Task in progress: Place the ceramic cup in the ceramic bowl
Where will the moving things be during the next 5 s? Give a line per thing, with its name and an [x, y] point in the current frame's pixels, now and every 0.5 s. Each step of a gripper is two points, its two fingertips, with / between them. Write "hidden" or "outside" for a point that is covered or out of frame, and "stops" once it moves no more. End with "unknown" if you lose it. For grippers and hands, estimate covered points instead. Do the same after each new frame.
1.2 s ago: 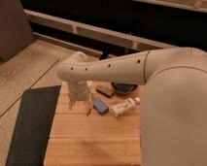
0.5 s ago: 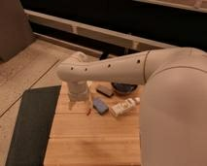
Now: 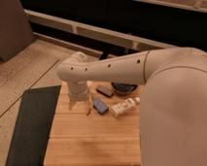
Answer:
white ceramic cup: [85, 86] [85, 86] [85, 86] [85, 86] [85, 86] [85, 86] [85, 86] [86, 87] [87, 83] [92, 71] [110, 60]
robot's right gripper: [72, 109]/[92, 107] [72, 109]/[92, 107] [74, 99]/[93, 97] [82, 88]/[100, 85] [88, 83]/[105, 80] [88, 78]/[104, 75] [86, 81]/[101, 79] [87, 87]/[100, 86] [92, 85]/[94, 85] [100, 64]/[101, 64] [123, 59]/[124, 59]

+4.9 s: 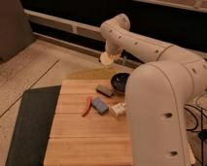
white ceramic cup: [107, 60] [120, 58] [125, 61] [125, 66] [118, 72] [117, 74] [118, 75] [120, 75] [125, 79] [123, 81] [122, 82]
robot's right gripper: [119, 59]/[120, 59] [125, 59]/[126, 59] [133, 63]/[134, 63] [128, 67]/[129, 67] [122, 73]/[123, 73] [123, 76]/[124, 76] [123, 75]/[124, 75] [128, 76]/[129, 76] [129, 81]/[130, 81] [123, 82]/[132, 84] [119, 81]/[137, 85]

